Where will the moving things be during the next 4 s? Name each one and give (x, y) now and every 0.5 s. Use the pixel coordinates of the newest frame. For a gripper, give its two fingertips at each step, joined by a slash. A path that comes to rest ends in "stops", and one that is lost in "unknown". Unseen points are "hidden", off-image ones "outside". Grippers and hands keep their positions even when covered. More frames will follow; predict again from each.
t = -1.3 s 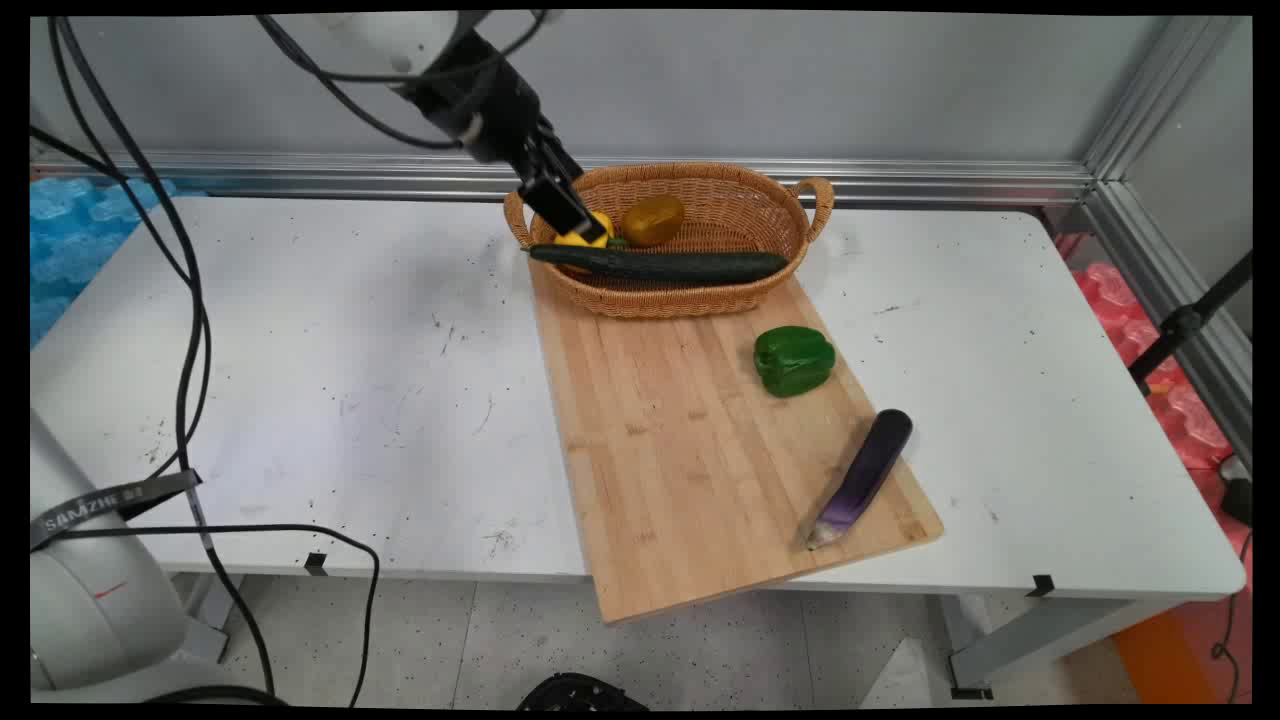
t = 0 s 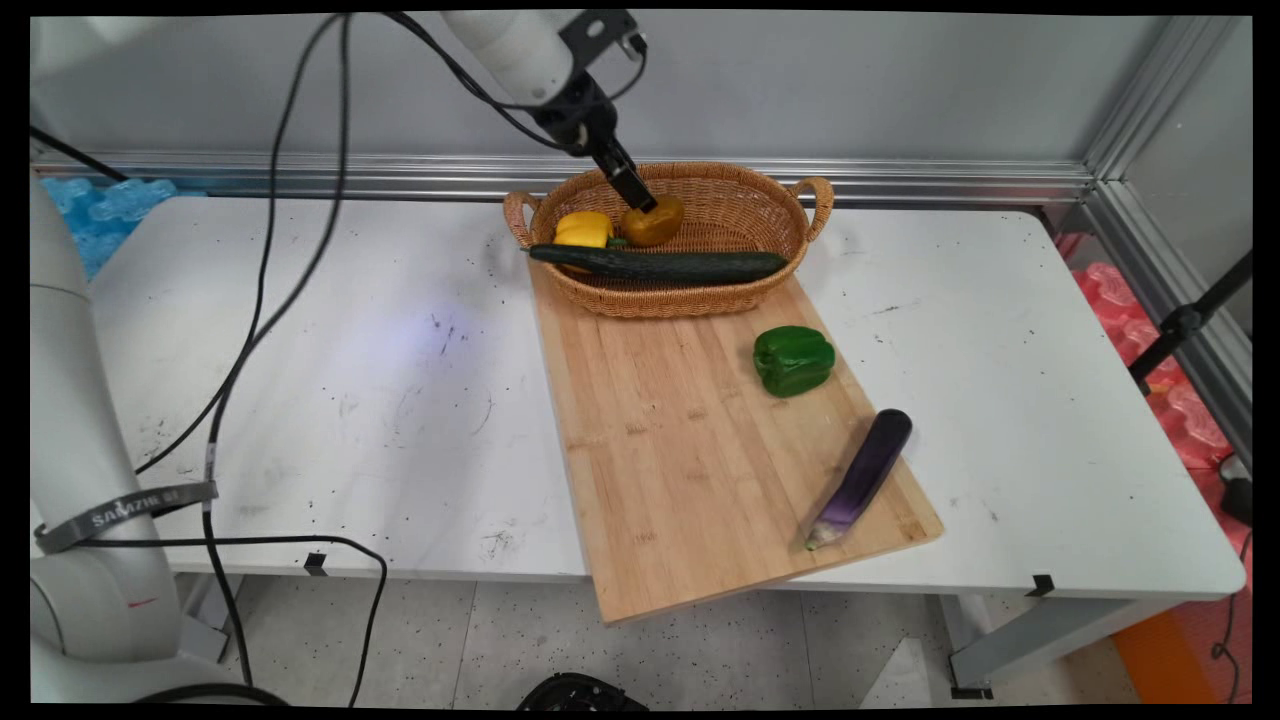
brown potato: (652, 220) (652, 220) (659, 216) (655, 189) (651, 171) (632, 193) (614, 243) (608, 298) (601, 352)
robot gripper: (650, 210)/(636, 182) (656, 235)/(639, 201) (661, 238)/(647, 211) (658, 213)/(646, 187) (651, 195)/(644, 169) (624, 218)/(624, 186) (602, 269)/(605, 230) (596, 323)/(600, 280) (589, 376)/(594, 330)

